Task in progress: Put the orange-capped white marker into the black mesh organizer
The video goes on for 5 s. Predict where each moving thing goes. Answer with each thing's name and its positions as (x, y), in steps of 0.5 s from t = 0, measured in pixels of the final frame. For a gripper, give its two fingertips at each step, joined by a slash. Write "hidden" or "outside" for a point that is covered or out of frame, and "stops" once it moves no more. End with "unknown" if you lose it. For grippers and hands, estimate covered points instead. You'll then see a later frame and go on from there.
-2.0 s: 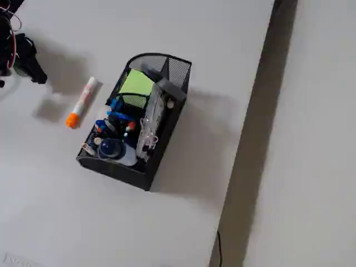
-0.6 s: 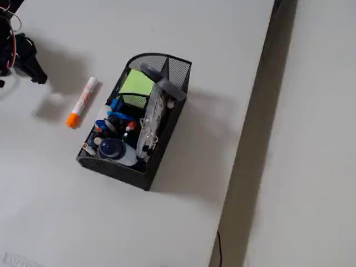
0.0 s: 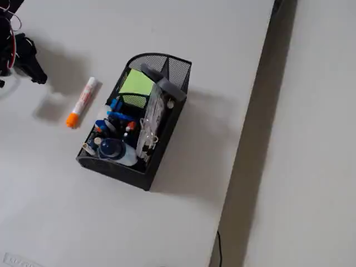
orange-capped white marker: (82, 103) (82, 103) (82, 103) (80, 92) (76, 74) (76, 62) (91, 76) (105, 88) (116, 94) (127, 101) (136, 107)
black robot gripper: (41, 83)/(46, 80) (44, 82)/(49, 80) (61, 85)/(79, 87) (67, 81)/(89, 82) (66, 73)/(85, 70) (69, 69)/(84, 62) (87, 84)/(99, 72) (99, 95)/(109, 79) (87, 92)/(99, 73) (76, 89)/(89, 68) (64, 86)/(78, 66)

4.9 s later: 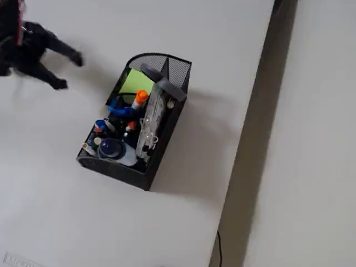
black robot gripper: (66, 87)/(81, 64) (56, 85)/(66, 72) (46, 82)/(50, 80) stops

